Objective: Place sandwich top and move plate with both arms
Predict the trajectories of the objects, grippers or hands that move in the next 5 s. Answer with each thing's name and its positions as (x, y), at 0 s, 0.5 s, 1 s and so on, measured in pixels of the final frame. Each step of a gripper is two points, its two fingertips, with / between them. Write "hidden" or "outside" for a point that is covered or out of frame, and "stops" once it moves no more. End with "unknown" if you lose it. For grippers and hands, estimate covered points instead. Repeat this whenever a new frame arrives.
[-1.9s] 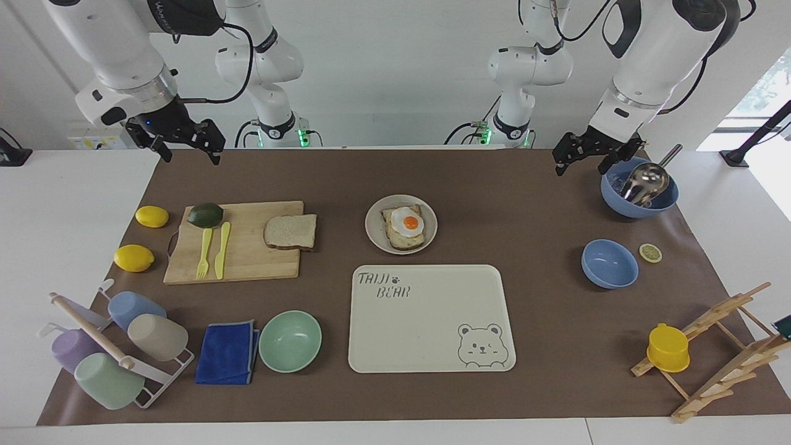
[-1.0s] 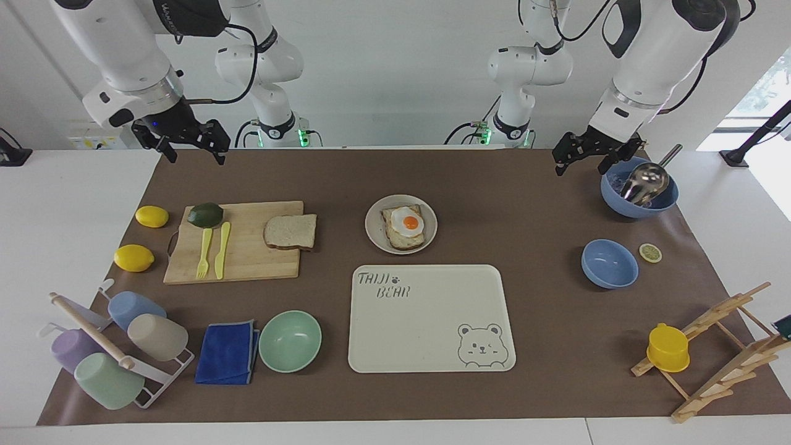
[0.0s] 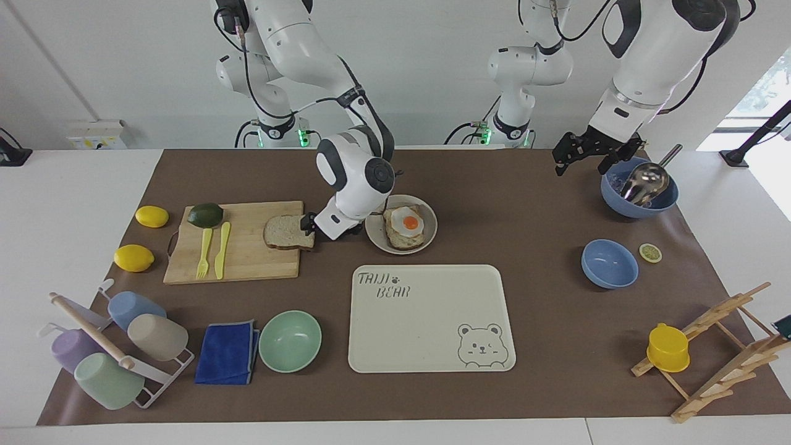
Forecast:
plain bread slice: (290, 231) (290, 231) (290, 232) (301, 230) (366, 218) (389, 218) (399, 217) stops
robot's left gripper: (562, 173)/(602, 170) (562, 173)/(602, 170) (562, 173)/(602, 170) (562, 173)/(602, 170) (562, 173)/(602, 170) (562, 173)/(602, 170) (562, 173)/(602, 170) (562, 173)/(602, 170) (559, 173)/(599, 170) (512, 181)/(551, 182) (459, 202)/(491, 202)
robot's right gripper: (309, 233)/(340, 236) (297, 227)/(327, 230) (295, 226)/(315, 228) (313, 221)/(318, 222) (383, 197)/(385, 197) (404, 199)/(407, 199) (411, 200)/(421, 199) (364, 201)/(401, 203) (255, 178)/(298, 184) (202, 156)/(247, 160) (179, 159)/(225, 160)

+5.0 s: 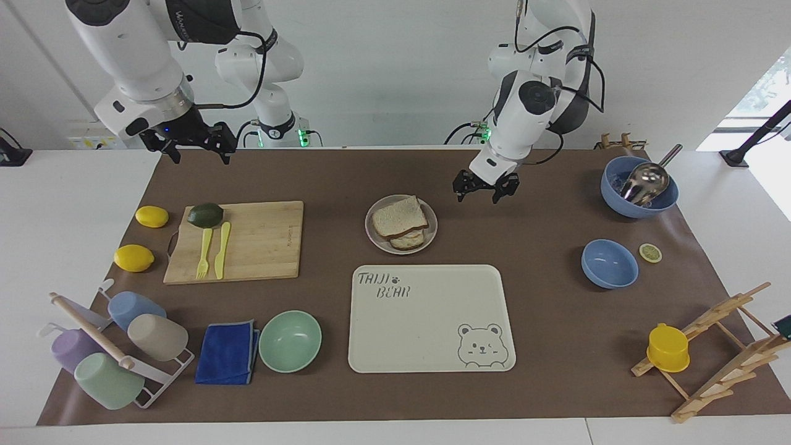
plain bread slice: (400, 218) (400, 218) (400, 218) (400, 218) (399, 218) (397, 218) (409, 224) (419, 259) (428, 298) (429, 311) (429, 311)
round beige plate: (400, 224) (400, 224) (400, 224) (400, 224) (401, 224) (402, 224) (417, 229) (429, 262) (437, 302) (438, 315) (438, 315)
bread slice with egg topping: (404, 227) (404, 227) (404, 227) (404, 227) (404, 227) (404, 227) (418, 235) (431, 269) (439, 309) (441, 321) (440, 321)
robot's left gripper: (463, 200)/(495, 201) (436, 216)/(464, 216) (432, 220)/(457, 219) (430, 219)/(447, 218) (430, 221)/(438, 221) (432, 221)/(434, 221) (449, 222)/(450, 222) (469, 257)/(471, 257) (475, 300)/(477, 300) (474, 303)/(479, 302) (481, 304)/(509, 300)
robot's right gripper: (179, 160)/(225, 161) (163, 159)/(208, 161) (164, 169)/(209, 171) stops

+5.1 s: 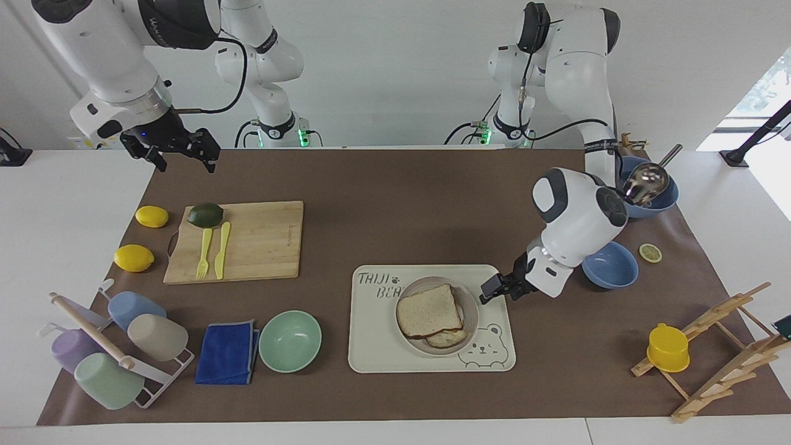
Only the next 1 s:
robot's left gripper: (493, 300)/(522, 295) (561, 244)/(596, 239) (581, 194)/(621, 190)

